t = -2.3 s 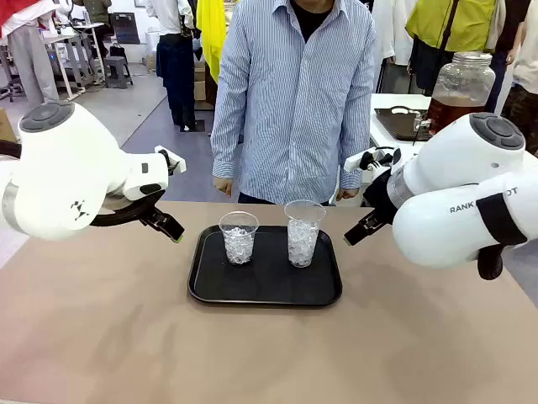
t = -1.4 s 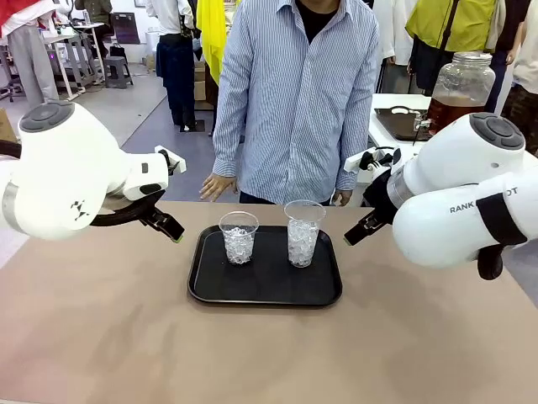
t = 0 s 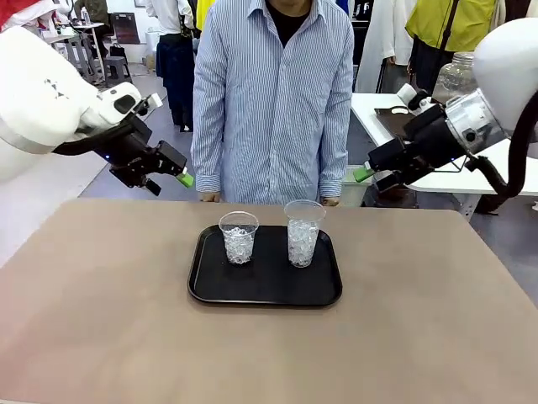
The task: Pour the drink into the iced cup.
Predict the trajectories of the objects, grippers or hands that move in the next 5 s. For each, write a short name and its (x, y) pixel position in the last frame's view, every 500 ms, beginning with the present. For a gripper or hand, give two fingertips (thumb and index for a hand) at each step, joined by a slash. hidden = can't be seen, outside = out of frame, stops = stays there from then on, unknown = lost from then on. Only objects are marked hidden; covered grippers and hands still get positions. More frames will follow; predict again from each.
hand on the left: (217, 203)/(211, 202) (212, 203)/(206, 202) (211, 203)/(205, 202) (213, 203)/(207, 201) (218, 203)/(212, 201) (224, 202)/(219, 201) (230, 200)/(225, 200) (236, 199)/(230, 199) (241, 197)/(235, 197) (242, 193)/(237, 194) (242, 189)/(238, 190)
hand on the right: (323, 205)/(329, 205) (318, 203)/(323, 205) outside outside (319, 202)/(323, 202) (323, 203)/(328, 204) (333, 197)/(340, 199) (347, 186)/(355, 189) (361, 174)/(371, 179) (342, 173)/(344, 188) (322, 172)/(317, 196)
robot's left gripper: (189, 183)/(160, 190) (186, 184)/(161, 197) (186, 184)/(160, 197) (175, 170)/(158, 196) (171, 166)/(164, 198) (173, 161)/(170, 196) stops
robot's right gripper: (380, 188)/(359, 175) (377, 196)/(361, 178) (379, 197)/(363, 179) (377, 196)/(370, 164) (377, 192)/(377, 155) (372, 194)/(374, 157) stops

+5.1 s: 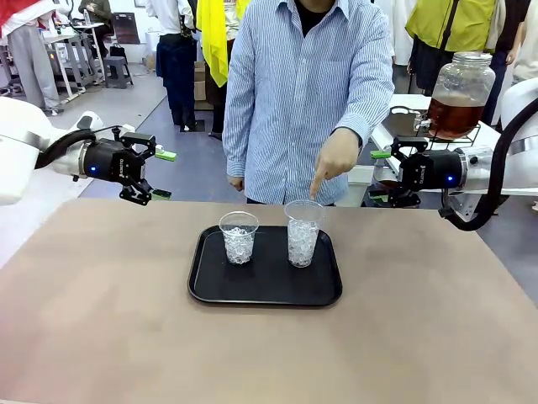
hand on the left: (242, 189)/(239, 189) (241, 194)/(237, 194) (235, 196)/(229, 196) (230, 199)/(224, 200) stops
hand on the right: (318, 172)/(312, 198) (316, 174)/(311, 200) (315, 174)/(309, 201) (318, 166)/(312, 196) (316, 162)/(311, 191) (319, 159)/(317, 189) (322, 158)/(318, 189) (323, 158)/(318, 186) (322, 157)/(318, 187) (321, 159)/(316, 190) (318, 163)/(313, 193)
robot's right gripper: (371, 194)/(373, 157) (371, 194)/(373, 157) (372, 191)/(375, 159) (371, 191)/(377, 176) (371, 192)/(377, 179) (369, 188)/(375, 185) (359, 199)/(363, 216) (351, 205)/(357, 224) (352, 206)/(358, 224) (341, 210)/(346, 228) (328, 219)/(333, 237)

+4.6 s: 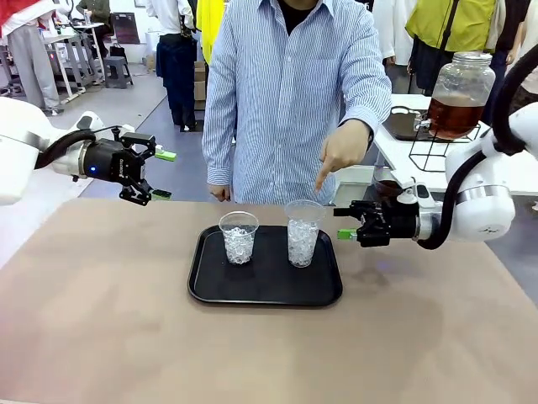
tall clear plastic cup with ice: (303, 233) (303, 233) (303, 233) (303, 233) (303, 233) (301, 232) (300, 232) (298, 230) (299, 221) (308, 183) (311, 168)
hand on the right: (321, 160)/(316, 190) (318, 163)/(312, 194) (323, 164)/(320, 186) (330, 164)/(332, 176) (336, 199)/(342, 198) (333, 201)/(340, 203) (332, 202)/(339, 204) (332, 202)/(339, 204) (331, 203)/(338, 205) (331, 203)/(338, 205) (331, 190)/(337, 193)
robot's right gripper: (338, 212)/(343, 230) (327, 220)/(331, 239) (320, 221)/(325, 239) (312, 223)/(317, 241) (305, 226)/(311, 244) (297, 225)/(302, 243) (292, 226)/(295, 242) (288, 227)/(290, 240) (288, 222)/(291, 234) (299, 182)/(302, 194) (300, 164)/(302, 174)

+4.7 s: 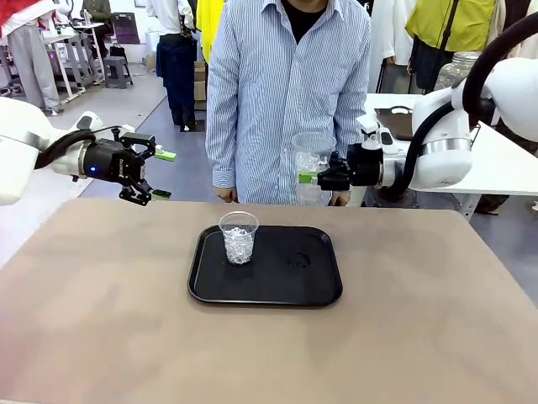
hand on the left: (235, 200)/(229, 201) (235, 200)/(229, 201) (235, 200)/(229, 201) (233, 199)/(227, 200) (231, 198)/(225, 199) (233, 195)/(228, 196) (237, 191)/(232, 193) (241, 188)/(235, 189) (238, 188)/(233, 190) (235, 191)/(229, 191) (233, 191)/(227, 192)
hand on the right: (331, 204)/(338, 205) (330, 182)/(337, 185) (329, 159)/(337, 165) (315, 149)/(336, 150) (293, 146)/(336, 139) (289, 146)/(336, 136) (289, 146)/(335, 135) (290, 146)/(335, 133) (290, 146)/(334, 133) (290, 143)/(333, 129) (289, 138)/(331, 125)
robot's right gripper: (301, 167)/(303, 178) (301, 165)/(303, 176) (301, 166)/(304, 176) (301, 166)/(304, 176) (301, 166)/(304, 176) (301, 166)/(303, 176) (301, 166)/(303, 176) (301, 166)/(303, 176) (301, 165)/(303, 176) (303, 165)/(306, 177) (320, 170)/(325, 183)

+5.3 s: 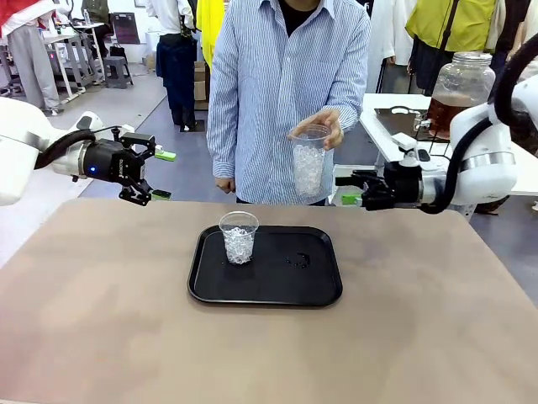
tall clear plastic cup with ice: (309, 160) (309, 161) (310, 162) (313, 163) (318, 157) (336, 147) (369, 132) (388, 141) (396, 146) (402, 145) (405, 145)
hand on the left: (233, 191)/(227, 192) (230, 192)/(224, 193) (230, 194)/(224, 195) (228, 199)/(222, 200) (238, 202)/(231, 204) (291, 182)/(285, 186) (382, 129)/(379, 137) (415, 116)/(419, 122) (428, 92)/(430, 100) (427, 99)/(427, 110) (428, 102)/(427, 113)
hand on the right: (288, 137)/(331, 125) (289, 137)/(331, 126) (288, 140)/(333, 127) (294, 139)/(334, 129) (303, 132)/(339, 130) (323, 128)/(357, 123) (357, 120)/(389, 110) outside (398, 140)/(402, 130) (402, 138)/(408, 129) (403, 138)/(411, 129)
robot's right gripper: (338, 183)/(345, 197) (364, 196)/(371, 213) stops

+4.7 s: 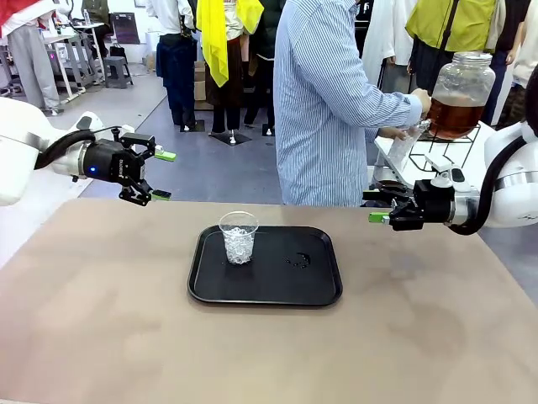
tall clear plastic cup with ice: (404, 145) (405, 144) (407, 144) (407, 144) (407, 144) (407, 144) (406, 144) (406, 144) (406, 144) (398, 144) (386, 143)
hand on the left: (426, 102)/(425, 114) (430, 102)/(428, 113) (433, 103)/(431, 113) (435, 103)/(432, 113) (435, 103)/(432, 113) (435, 103)/(432, 113) (434, 103)/(432, 113) (433, 102)/(430, 112) (426, 105)/(424, 114) (427, 106)/(426, 116) (435, 105)/(436, 115)

